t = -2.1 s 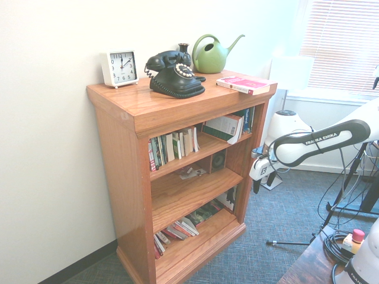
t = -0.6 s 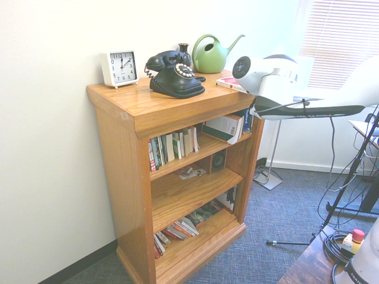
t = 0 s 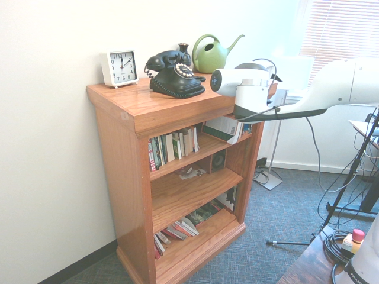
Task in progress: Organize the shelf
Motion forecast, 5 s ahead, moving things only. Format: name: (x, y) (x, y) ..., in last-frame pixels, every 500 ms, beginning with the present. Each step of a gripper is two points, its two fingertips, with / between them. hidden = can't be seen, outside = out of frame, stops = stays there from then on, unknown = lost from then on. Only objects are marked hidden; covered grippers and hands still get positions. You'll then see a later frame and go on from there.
pink and white paperback book: hidden (243, 85) (243, 85) (243, 85) (243, 85) (243, 84) (243, 82) hidden (267, 78) (271, 97) (265, 122)
robot gripper: (249, 98)/(253, 78) (245, 97)/(249, 78) (244, 96)/(249, 77) (245, 94)/(249, 76) (246, 91)/(249, 83) (247, 89)/(249, 84) (248, 86)/(249, 81) (263, 73)/(266, 69) (269, 78)/(274, 74) (280, 98)/(284, 95) (275, 124)/(279, 120)

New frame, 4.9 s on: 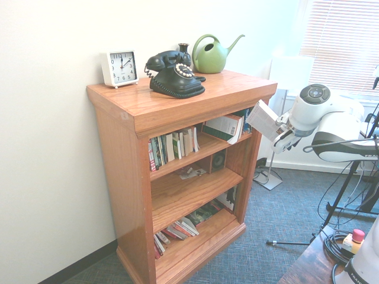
pink and white paperback book: (266, 121) (256, 133) (240, 137) (231, 139) (223, 140) (215, 141) (210, 141) (209, 141) stops
robot gripper: (276, 122)/(280, 119) (266, 133)/(270, 130) (249, 135)/(253, 131) (238, 135)/(243, 132) (228, 135)/(233, 132) (218, 136)/(223, 133) (212, 136)/(216, 133) (210, 137)/(217, 132) (209, 138)/(218, 131) (207, 139)/(219, 130) (212, 140)/(223, 130)

